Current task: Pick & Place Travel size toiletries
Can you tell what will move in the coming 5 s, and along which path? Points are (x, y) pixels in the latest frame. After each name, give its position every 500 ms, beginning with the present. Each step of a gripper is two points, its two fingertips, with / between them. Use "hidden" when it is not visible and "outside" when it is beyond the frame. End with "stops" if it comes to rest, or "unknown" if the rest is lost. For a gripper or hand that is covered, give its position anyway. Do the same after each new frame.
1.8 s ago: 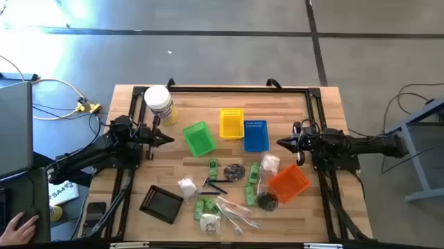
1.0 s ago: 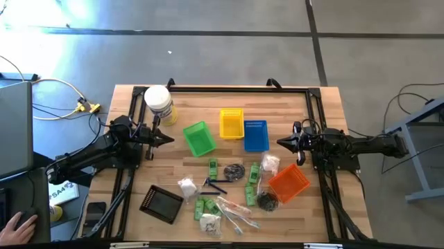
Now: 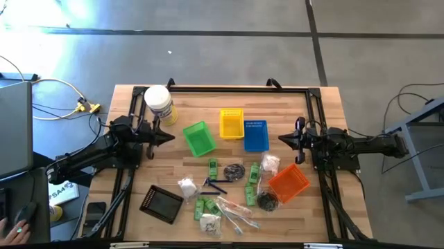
robot's left gripper: (175, 137)/(175, 137) (175, 131)/(175, 131) (173, 125)/(173, 125) (177, 126)/(177, 126) (186, 125)/(186, 126) (182, 121)/(182, 122) (180, 123)/(180, 125) (181, 126)/(181, 127) stops
robot's right gripper: (279, 137)/(279, 137) (278, 138)/(278, 138) (278, 137)/(278, 137) (276, 136)/(276, 136) (275, 134)/(275, 134) (274, 135)/(274, 135) (270, 135)/(270, 135) (257, 152)/(256, 149) (253, 171)/(248, 161) (256, 173)/(250, 167) (258, 173)/(250, 168)

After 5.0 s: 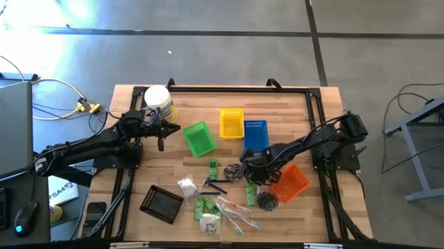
small green bottle: hidden hidden hidden (243, 171) (249, 153) (253, 142) (253, 138) stops
robot's right gripper: (258, 173)/(250, 168) (254, 174)/(247, 170) (251, 172)/(247, 170) (248, 170)/(244, 167) (258, 149)/(254, 147) (260, 133)/(256, 132) (255, 136)/(251, 134) (255, 137)/(251, 136) (255, 138)/(250, 136) (257, 133)/(249, 130) (242, 130)/(239, 122)

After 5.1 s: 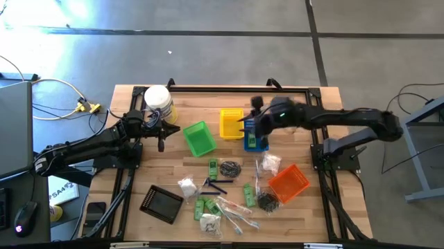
robot's left gripper: (180, 128)/(180, 129) (180, 128)/(180, 129) (180, 128)/(180, 129) (180, 128)/(180, 129) (180, 128)/(180, 129) (180, 129)/(181, 130) (187, 130)/(187, 131) (220, 160)/(219, 163) (235, 190)/(232, 201) (234, 197)/(231, 208) (234, 198)/(231, 209)
robot's right gripper: (240, 128)/(239, 120) (269, 124)/(269, 124) (279, 135)/(279, 135) (280, 139)/(280, 139) stops

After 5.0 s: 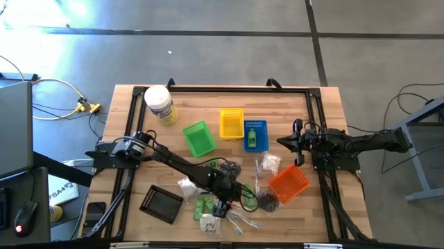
wrapped pink toothbrush: (234, 205) (234, 204) (235, 202) (220, 184) (201, 163) (189, 149) (211, 131) (225, 121) (224, 125) stops
small green bottle: (249, 195) (251, 189) (253, 184) stops
robot's left gripper: (234, 198)/(231, 209) (232, 203)/(232, 203) (234, 201)/(234, 201) (228, 170)/(228, 171) (195, 153)/(195, 154) (189, 151)/(189, 152) (208, 126)/(208, 126) (223, 126)/(223, 126) stops

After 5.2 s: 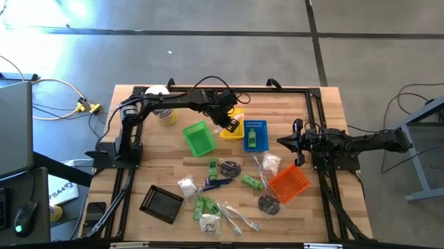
robot's left gripper: (227, 126)/(227, 126) (226, 128)/(226, 128) (224, 126)/(228, 129) (222, 127)/(228, 132) (221, 111)/(224, 121) (198, 118)/(197, 124) (178, 130)/(178, 130) (178, 141)/(178, 142) (179, 147)/(179, 147) stops
robot's right gripper: (277, 140)/(277, 140) (277, 140)/(277, 140) (277, 140)/(277, 140) (277, 140)/(277, 140) (277, 141)/(277, 141) (276, 141)/(276, 141) (276, 141)/(276, 141) (276, 141)/(276, 141) (276, 142)/(276, 141) (276, 141)/(276, 141) (262, 139)/(262, 139)

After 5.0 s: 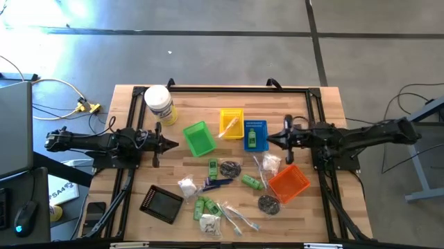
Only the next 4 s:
robot's right gripper: (264, 138)/(264, 138) (231, 165)/(231, 165) (223, 184)/(223, 184) (221, 182)/(221, 182) (219, 179)/(218, 177) (221, 182)/(220, 179) (223, 182)/(223, 180) stops

